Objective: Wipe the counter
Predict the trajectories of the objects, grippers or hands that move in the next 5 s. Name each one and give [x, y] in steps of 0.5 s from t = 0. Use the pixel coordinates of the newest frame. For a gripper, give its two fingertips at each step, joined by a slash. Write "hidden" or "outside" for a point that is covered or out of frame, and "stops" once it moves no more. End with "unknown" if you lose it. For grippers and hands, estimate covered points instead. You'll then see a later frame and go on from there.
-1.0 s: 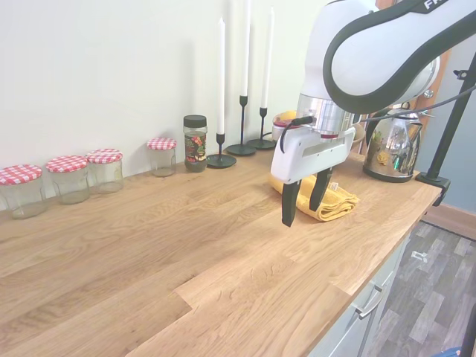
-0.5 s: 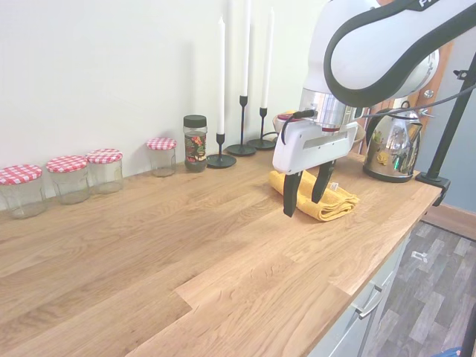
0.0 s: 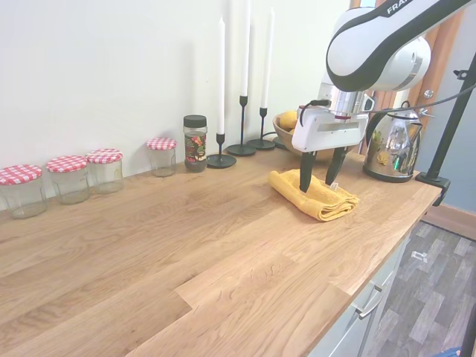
yellow folded cloth: [313, 194] [313, 194] [313, 194] [313, 194] [313, 195] [311, 195] [310, 195] [286, 202] [255, 227] [224, 253] [202, 276]
robot gripper: [303, 190]/[329, 184] [312, 187]/[335, 183] [310, 198]/[335, 191] [309, 199]/[334, 193] [315, 201]/[332, 193] [316, 202]/[328, 193] [316, 202]/[326, 193] [292, 210]/[303, 200] [260, 235]/[271, 222] [228, 260]/[238, 244] [205, 283]/[215, 265]

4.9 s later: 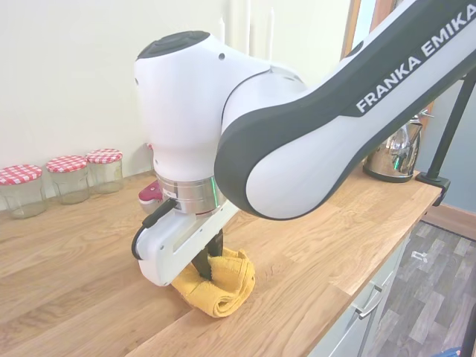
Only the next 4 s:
yellow folded cloth: [203, 274] [203, 275] [222, 237] [256, 210] [288, 195] [307, 190] [311, 189] [313, 191] [314, 192]
robot gripper: [206, 280]/[216, 263] [208, 282]/[217, 264] [232, 244]/[241, 230] [264, 217]/[274, 205] [295, 201]/[304, 192] [313, 195]/[322, 188] [317, 195]/[326, 187] [315, 197]/[330, 188] [315, 198]/[333, 189]

